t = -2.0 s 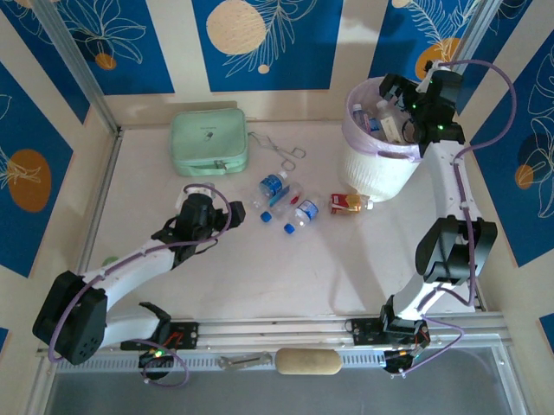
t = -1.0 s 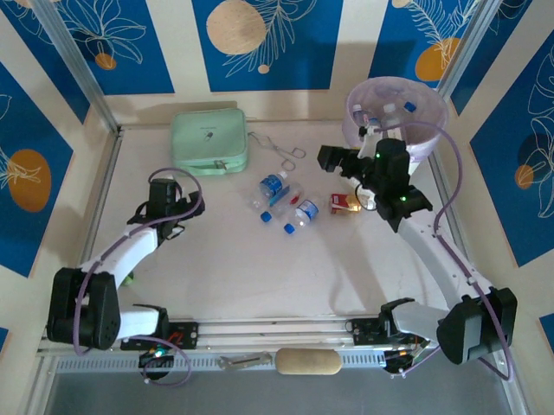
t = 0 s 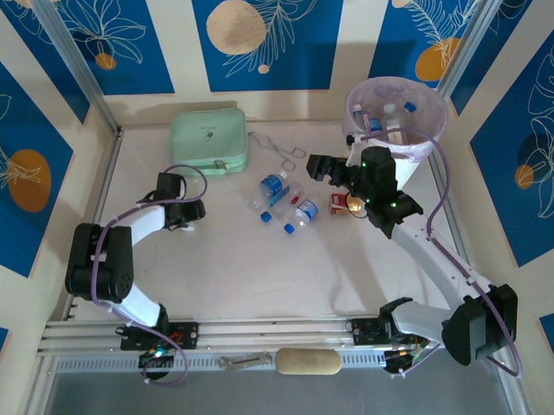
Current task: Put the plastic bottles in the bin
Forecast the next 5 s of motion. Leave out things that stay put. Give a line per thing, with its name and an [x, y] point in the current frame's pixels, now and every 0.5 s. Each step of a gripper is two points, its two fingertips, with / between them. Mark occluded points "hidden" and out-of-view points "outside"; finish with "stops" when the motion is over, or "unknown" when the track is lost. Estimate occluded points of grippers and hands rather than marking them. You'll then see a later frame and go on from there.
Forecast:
clear bottle with green label: [186, 206] [189, 202] [197, 199] [232, 193] [254, 189] [259, 188] [293, 159] [360, 110] [404, 103] [417, 121] [409, 128]
robot's left gripper: [182, 216]/[199, 211] [185, 213]/[196, 211] [192, 207]/[201, 204] [230, 192]/[237, 192] [256, 199]/[262, 201] [259, 199]/[267, 201] [231, 187]/[252, 191] [213, 205]/[234, 196] [221, 209]/[240, 200] [224, 209]/[243, 201] [237, 205]/[255, 198]
robot's right gripper: [313, 157]/[340, 159] [315, 156]/[343, 158] [305, 159]/[331, 161] [264, 167]/[287, 166] [252, 169]/[273, 168] [256, 169]/[269, 169] [283, 148]/[296, 149] [367, 78]/[387, 78] [415, 86]/[435, 91] [414, 100]/[440, 109] [406, 76]/[442, 86]

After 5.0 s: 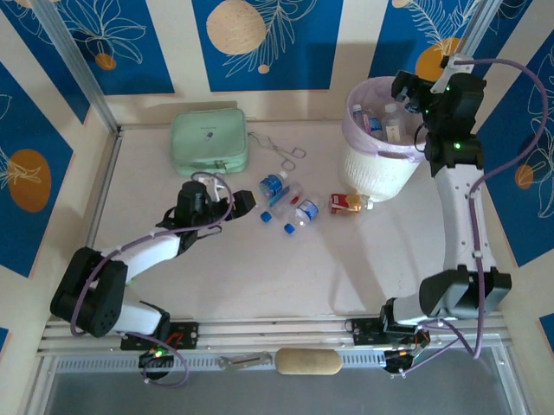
blue-capped bottle with blue label: [304, 214] [304, 214] [304, 214] [304, 212] [304, 210] [301, 206] [301, 200] [300, 195] [307, 188] [353, 139] [383, 113]
white-capped bottle with blue label: [268, 189] [268, 189] [267, 187] [262, 182] [257, 177] stops
robot's left gripper: [236, 205]/[255, 198] [266, 199]/[284, 201] [294, 210]/[312, 219] [291, 211]/[309, 223] [296, 212]/[307, 220] [291, 205]/[303, 212] [291, 204]/[303, 209] [292, 198]/[304, 203] [279, 194]/[303, 201] [228, 192]/[252, 189] [229, 202]/[251, 196]
robot's right gripper: [406, 76]/[442, 86] [378, 137]/[408, 147] [371, 177]/[393, 191] [372, 171]/[393, 185] [361, 172]/[380, 188] [324, 171]/[342, 182] [301, 170]/[318, 179] [295, 174]/[308, 180] [299, 170]/[310, 174] [356, 111]/[369, 115] [409, 82]/[425, 90]

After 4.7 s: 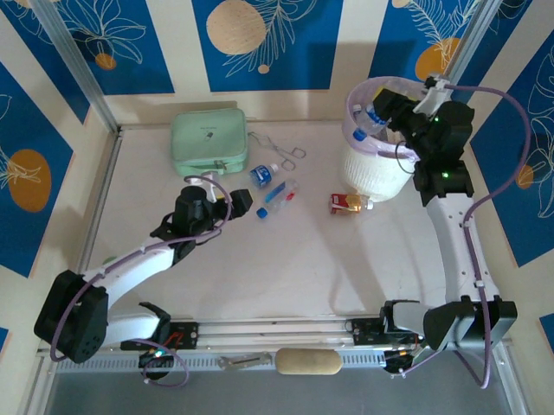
blue-capped bottle with blue label: [376, 116] [388, 110] [391, 112] [383, 124] stops
robot's left gripper: [225, 198]/[248, 193] [232, 204]/[253, 198] [235, 204]/[256, 198] [239, 200]/[260, 194] [237, 197]/[257, 190] [233, 200]/[254, 194] [232, 201]/[253, 194] [232, 202]/[252, 195] stops
robot's right gripper: [382, 90]/[397, 95] [411, 88]/[425, 97] [393, 78]/[419, 92] [376, 89]/[408, 94] [312, 180]/[337, 172] [317, 199]/[343, 189] [318, 200]/[344, 191] [320, 209]/[346, 200] [319, 218]/[346, 212] [333, 208]/[363, 217] [340, 204]/[364, 222]

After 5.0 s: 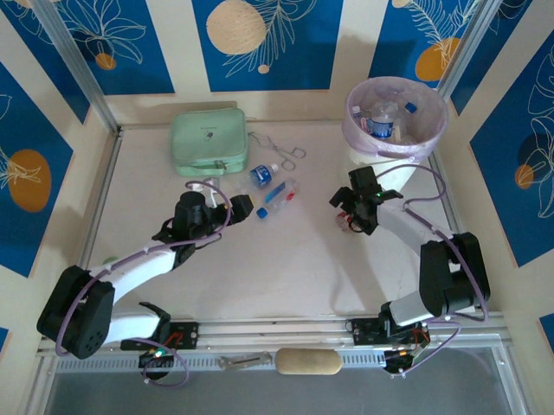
amber tea bottle with red label: [353, 214] [351, 213] [350, 211] [332, 201] [364, 149] [396, 97] [419, 105] [418, 119] [417, 125] stops
robot's left gripper: [229, 205]/[250, 199] [226, 205]/[247, 199] [226, 205]/[247, 199] [217, 204]/[237, 194] [212, 204]/[230, 193] [218, 204]/[236, 194] [227, 204]/[245, 195] [230, 206]/[248, 198] [245, 201]/[266, 198] [259, 187]/[282, 194] [265, 192]/[284, 201]
robot's right gripper: [340, 204]/[364, 222] [339, 206]/[360, 225] [342, 210]/[356, 222] [325, 201]/[339, 209] [298, 149]/[311, 150] [381, 104]/[397, 108] [410, 114]/[427, 120] [403, 102]/[434, 115] [366, 114]/[397, 121] [321, 168]/[345, 175] [326, 166]/[349, 173]

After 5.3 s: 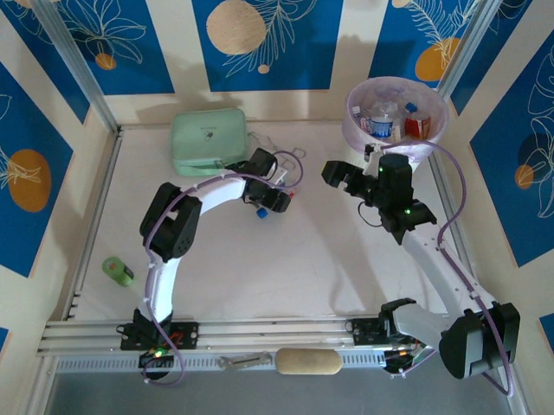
blue-capped bottle with red and blue label: [279, 198] [280, 195] [280, 191] [281, 194] [282, 191] [288, 185] [330, 140] [392, 107] [420, 110] [423, 118] [426, 120]
robot's left gripper: [268, 197]/[285, 206] [273, 200]/[283, 206] [276, 185]/[287, 189] [275, 196]/[286, 199] [278, 195]/[289, 198] [269, 192]/[291, 198] [226, 190]/[253, 188] [225, 201]/[249, 194] [232, 204]/[255, 197] [233, 201]/[256, 195] [235, 186]/[258, 182]
robot's right gripper: [327, 167]/[351, 174] [329, 166]/[352, 176] [311, 170]/[331, 181] [282, 169]/[299, 178] [277, 174]/[291, 181] [280, 174]/[292, 179] [327, 123]/[340, 127] [398, 86]/[416, 90] [428, 99]/[447, 106] [418, 86]/[451, 100] [409, 83]/[445, 92]

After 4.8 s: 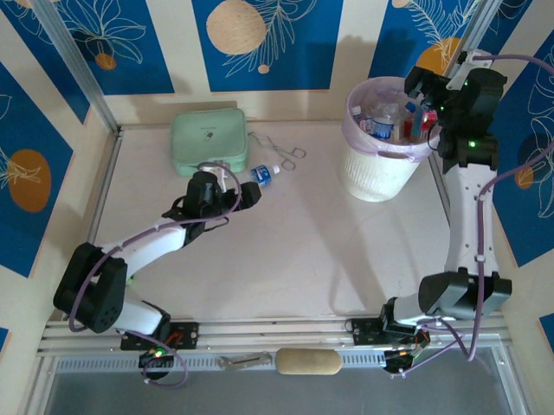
white-capped bottle with blue label: [257, 178] [257, 178] [257, 179] [258, 180] [258, 179] [259, 179] [270, 162] [277, 168] [281, 171] [307, 156] [353, 108]
robot's left gripper: [234, 193]/[257, 188] [239, 171]/[262, 168] [244, 163]/[267, 170] [242, 168]/[263, 178] [239, 182]/[259, 191] [246, 187]/[260, 192] [264, 178]/[274, 179] [273, 186]/[282, 187] [276, 190]/[286, 192] [241, 179]/[261, 180] [213, 195]/[235, 187]
robot's right gripper: [419, 72]/[456, 84] [355, 135]/[385, 139] [326, 167]/[351, 173] [326, 166]/[352, 173] [327, 164]/[352, 171] [326, 164]/[351, 172] [298, 168]/[319, 177] [273, 166]/[291, 173] [274, 167]/[286, 172] [295, 152]/[309, 156] [353, 96]/[371, 96]

